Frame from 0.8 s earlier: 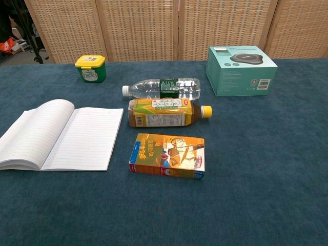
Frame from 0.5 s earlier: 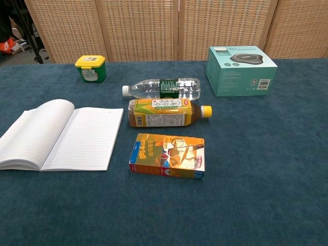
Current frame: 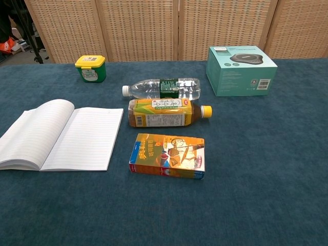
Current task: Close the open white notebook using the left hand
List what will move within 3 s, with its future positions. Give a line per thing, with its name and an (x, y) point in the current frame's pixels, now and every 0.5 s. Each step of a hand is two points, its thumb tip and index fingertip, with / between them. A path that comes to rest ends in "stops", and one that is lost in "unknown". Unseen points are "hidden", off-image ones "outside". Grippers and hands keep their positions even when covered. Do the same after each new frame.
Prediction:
white lined notebook: (55, 136) (55, 136) (56, 135) (59, 133) (66, 124) (78, 124) (88, 134)
left robot hand: outside (0, 161)/(17, 110) (2, 165)/(23, 114) (4, 162)/(29, 116) (13, 141)/(41, 109) (36, 134)/(75, 110) (58, 136)/(101, 120)

